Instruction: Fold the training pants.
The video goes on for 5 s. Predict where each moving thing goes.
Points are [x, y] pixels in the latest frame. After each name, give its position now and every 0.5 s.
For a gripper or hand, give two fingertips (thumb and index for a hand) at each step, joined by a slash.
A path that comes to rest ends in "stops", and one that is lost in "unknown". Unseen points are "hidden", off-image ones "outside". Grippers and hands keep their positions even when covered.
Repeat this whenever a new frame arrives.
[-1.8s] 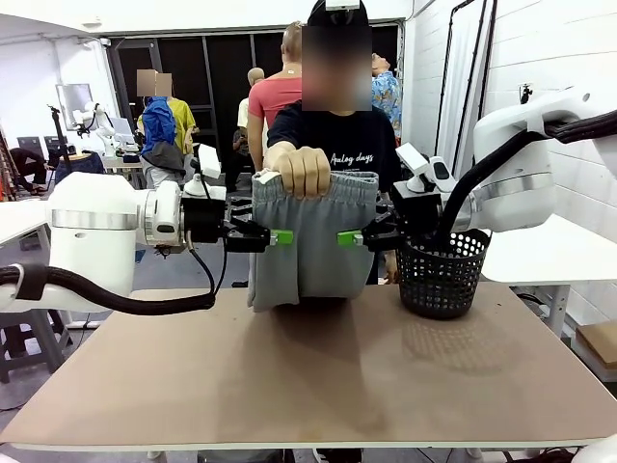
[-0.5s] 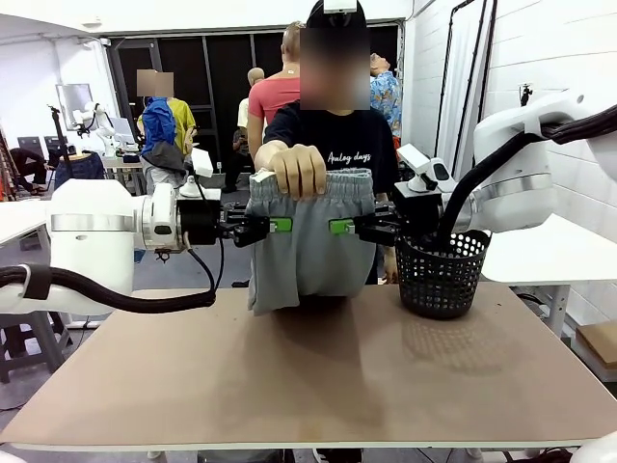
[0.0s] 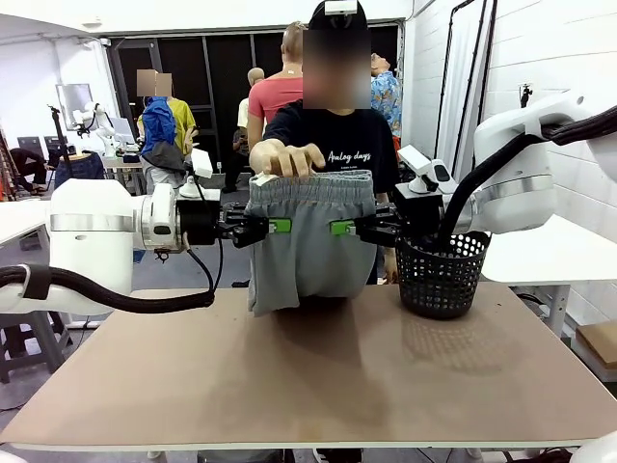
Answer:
hand on the left: [322, 165]/[306, 179] [280, 217]/[268, 228] [261, 254]/[253, 265] [271, 265]/[265, 278] [273, 266]/[268, 278] [277, 261]/[275, 273] [279, 247]/[281, 259] [282, 224]/[288, 234] [283, 201]/[291, 209] [282, 182]/[293, 190] [284, 174]/[298, 180]
hand on the right: [386, 272]/[389, 283] [375, 276]/[380, 286] [363, 274]/[367, 285] [349, 267]/[350, 279] [342, 266]/[343, 278] [339, 260]/[338, 272] [338, 246]/[334, 258] [337, 221]/[329, 232] [336, 197]/[326, 206] [338, 176]/[326, 184] [341, 168]/[328, 175]

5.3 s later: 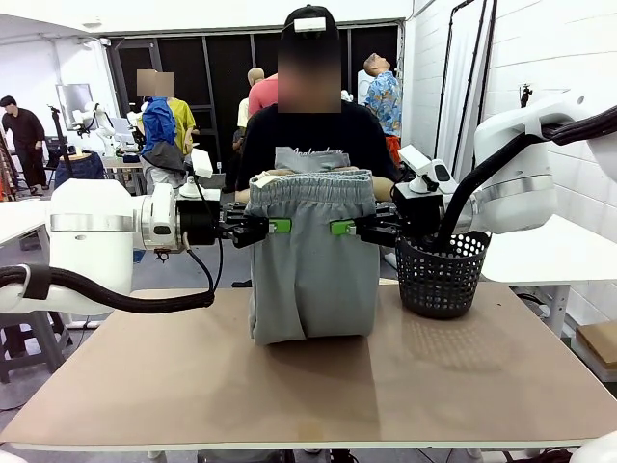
gray training pants: [313, 249] [313, 253] [313, 254] [313, 257] [313, 264] [313, 271] stops
hand on the left: [288, 173]/[302, 176] [281, 170]/[290, 176] [271, 162]/[281, 174] [264, 159]/[271, 172] [262, 163]/[264, 174] [259, 168]/[259, 175] [270, 163]/[260, 171] [303, 165]/[284, 172] [318, 183]/[312, 192] [319, 190]/[319, 202] [317, 189]/[317, 201]
hand on the right: [342, 168]/[329, 173] [352, 165]/[340, 171] [355, 156]/[346, 165] [353, 157]/[350, 169] [351, 163]/[354, 177] [348, 169]/[354, 187] [341, 177]/[344, 197] [340, 184]/[336, 204] [340, 186]/[336, 205] [351, 150]/[346, 145] [369, 172]/[368, 165]

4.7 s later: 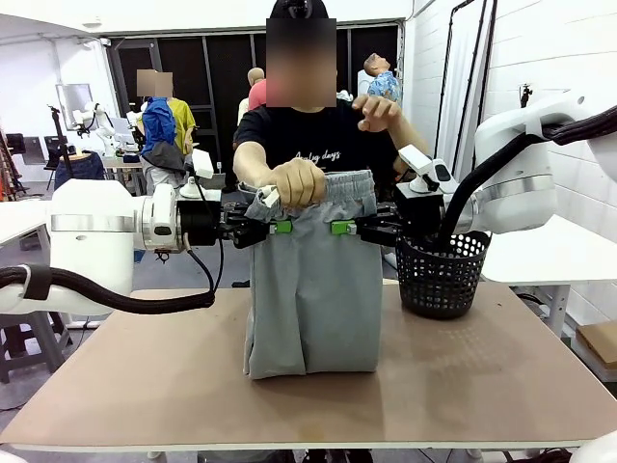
hand on the right: [360, 125]/[354, 106] [375, 203]/[377, 204] [389, 253]/[395, 267] [393, 263]/[399, 275] [388, 270]/[393, 282] stops
robot's left gripper: [291, 225]/[291, 224] [291, 224]/[291, 224] [291, 224]/[291, 224] [291, 224]/[291, 224] [290, 227]/[289, 225] [284, 235]/[280, 222] [278, 236]/[272, 215] [275, 233]/[269, 212] [271, 232]/[263, 213] [261, 226]/[255, 208] [237, 233]/[234, 216]
robot's right gripper: [330, 226]/[330, 228] [330, 226]/[330, 228] [329, 226]/[330, 228] [329, 226]/[330, 228] [328, 224]/[332, 231] [329, 218]/[341, 237] [332, 215]/[347, 237] [343, 223]/[356, 245] [348, 228]/[360, 249] [351, 224]/[361, 246] [357, 221]/[366, 242]

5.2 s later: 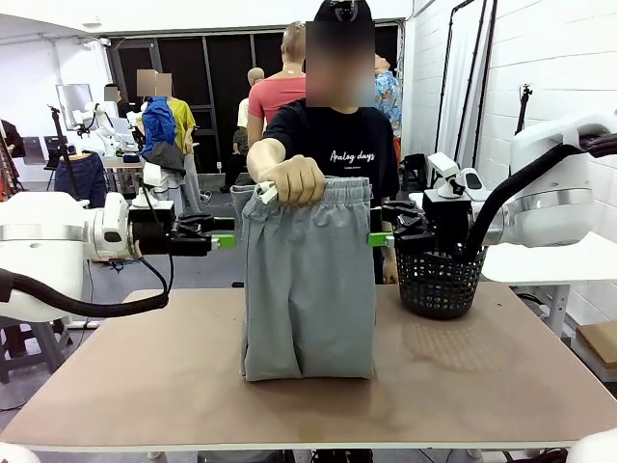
gray training pants: [308, 280] [306, 281] [305, 281] [304, 283] [303, 285] [303, 286] [304, 286] [306, 286] [308, 289] stops
hand on the left: [317, 189]/[315, 202] [315, 191]/[312, 204] [312, 193]/[310, 206] [310, 195]/[307, 208] [308, 196]/[305, 210] [309, 197]/[305, 211] [310, 196]/[307, 210] [315, 196]/[311, 210] [324, 198]/[319, 212] stops
robot's left gripper: [236, 242]/[236, 224] [236, 252]/[239, 232] [238, 253]/[242, 231] [246, 251]/[248, 229] [247, 250]/[249, 228] [247, 242]/[244, 221] [253, 240]/[248, 219] [257, 243]/[252, 222] [262, 246]/[257, 224] [268, 246]/[265, 223] [270, 249]/[269, 227]
robot's right gripper: [360, 218]/[367, 239] [356, 220]/[364, 240] [355, 222]/[363, 239] [355, 232]/[364, 251] [348, 233]/[348, 253] [339, 234]/[339, 253] [334, 234]/[338, 252] [340, 241]/[348, 259] [346, 240]/[357, 258] [334, 247]/[342, 261] [330, 244]/[337, 259]

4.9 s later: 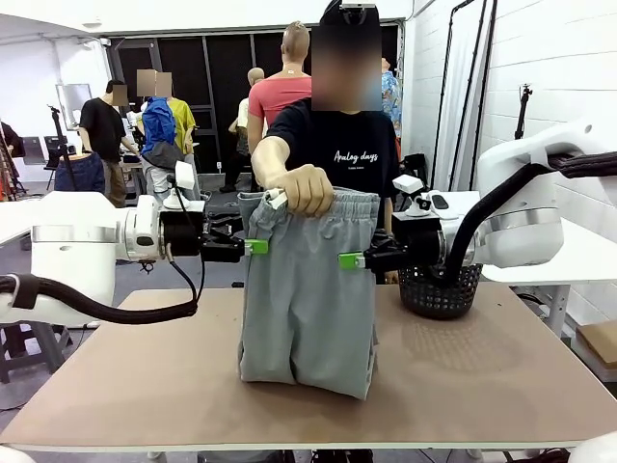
hand on the left: [325, 201]/[320, 214] [325, 199]/[319, 212] [322, 199]/[318, 213] [322, 198]/[318, 211] [322, 198]/[319, 212] [323, 199]/[321, 212] [322, 199]/[321, 213] [329, 195]/[328, 199] [336, 192]/[331, 181] [281, 229]/[278, 235] [269, 261]/[264, 275]
hand on the right: [387, 274]/[390, 285] [387, 274]/[390, 285] [386, 273]/[390, 284] [386, 273]/[390, 284] [386, 273]/[390, 284] [386, 273]/[390, 284] [386, 273]/[390, 284] [386, 273]/[390, 284] [386, 273]/[391, 284] [390, 273]/[395, 284] [397, 272]/[403, 283]
robot's left gripper: [269, 247]/[267, 225] [277, 258]/[278, 237] [281, 258]/[283, 236] [287, 256]/[288, 234] [292, 233]/[290, 222] [294, 235]/[294, 234] [296, 241]/[296, 240] stops
robot's right gripper: [330, 245]/[337, 260] [329, 239]/[336, 257] [325, 230]/[332, 247] [317, 228]/[323, 243] [313, 232]/[317, 243] [315, 234]/[316, 237] [319, 241]/[319, 242] stops

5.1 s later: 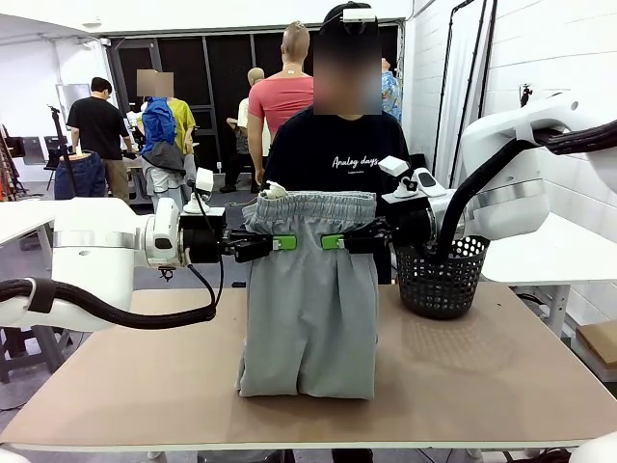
gray training pants: [309, 294] [309, 294] [309, 294] [309, 294] [309, 294] [309, 291] [308, 275] [314, 259] [309, 256] [299, 239] [302, 230]
black perforated plastic basket: [441, 269] [441, 269] [441, 269] [441, 269] [443, 258] [446, 220] [466, 204] [488, 206] [494, 217] stops
hand on the left: [272, 267]/[266, 281] [280, 266]/[276, 280] [318, 258]/[319, 272] [363, 248]/[370, 263] [413, 233]/[425, 237] [417, 200]/[430, 206] [438, 186]/[453, 190] [458, 183]/[473, 189] [462, 191]/[474, 199] [441, 203]/[447, 216] [378, 257]/[382, 271]
hand on the right: [399, 271]/[405, 283] [405, 265]/[411, 277] [419, 251]/[430, 263] [436, 236]/[451, 248] [456, 229]/[469, 243] [455, 202]/[466, 212] [462, 192]/[478, 201] [480, 186]/[500, 202] [484, 198]/[504, 215] [466, 216]/[482, 233] [403, 272]/[403, 286]
robot's left gripper: [296, 242]/[296, 241] [296, 242]/[296, 241] [296, 242]/[296, 241] [296, 242]/[296, 241] [296, 242]/[296, 241] [296, 241]/[296, 240] [287, 201]/[287, 200] [290, 185]/[290, 184] [288, 185]/[288, 184] [277, 162]/[277, 162] [280, 158]/[279, 157]
robot's right gripper: [319, 242]/[320, 244] [319, 242]/[320, 244] [319, 242]/[320, 244] [319, 242]/[320, 244] [319, 242]/[320, 244] [319, 241]/[320, 243] [316, 207]/[317, 208] [316, 185]/[317, 186] [315, 186]/[316, 187] [302, 167]/[303, 168] [304, 161]/[305, 162]

